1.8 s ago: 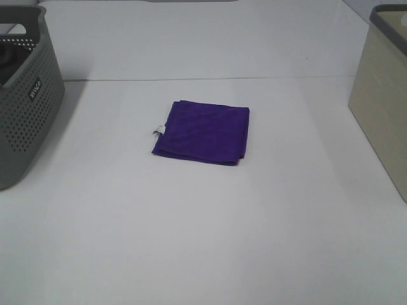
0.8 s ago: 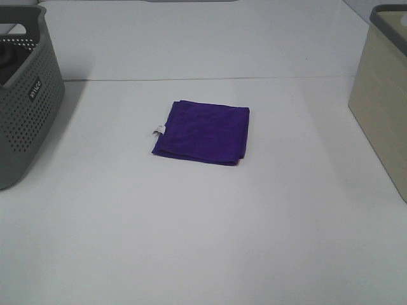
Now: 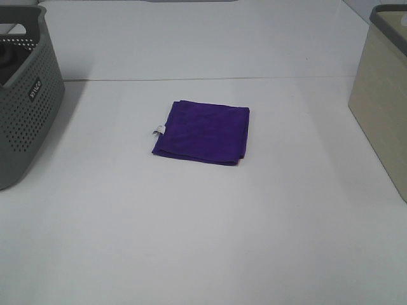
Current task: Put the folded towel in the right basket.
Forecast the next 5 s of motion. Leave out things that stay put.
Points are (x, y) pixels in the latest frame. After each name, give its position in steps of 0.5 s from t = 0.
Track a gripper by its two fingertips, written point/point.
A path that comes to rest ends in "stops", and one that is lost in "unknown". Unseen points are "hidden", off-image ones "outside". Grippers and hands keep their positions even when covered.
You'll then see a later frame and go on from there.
folded purple towel: (203, 132) (203, 132) (203, 132) (203, 132) (203, 132) (203, 132) (203, 132) (203, 132) (198, 133) (171, 132) (202, 104)
black robot gripper: outside outside outside outside outside (248, 71)/(293, 88) (235, 106)/(273, 121) (236, 123)/(274, 136) (208, 124)/(246, 134) (186, 132)/(205, 134) (209, 91)/(217, 91)

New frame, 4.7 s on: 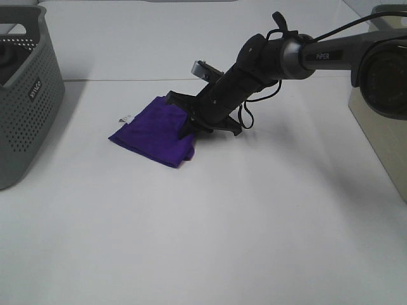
folded purple towel: (157, 132) (224, 90) hidden hidden hidden hidden hidden hidden hidden hidden hidden
black robot gripper: (179, 137)/(188, 134) (223, 69)/(232, 70) outside outside outside outside outside outside outside outside outside

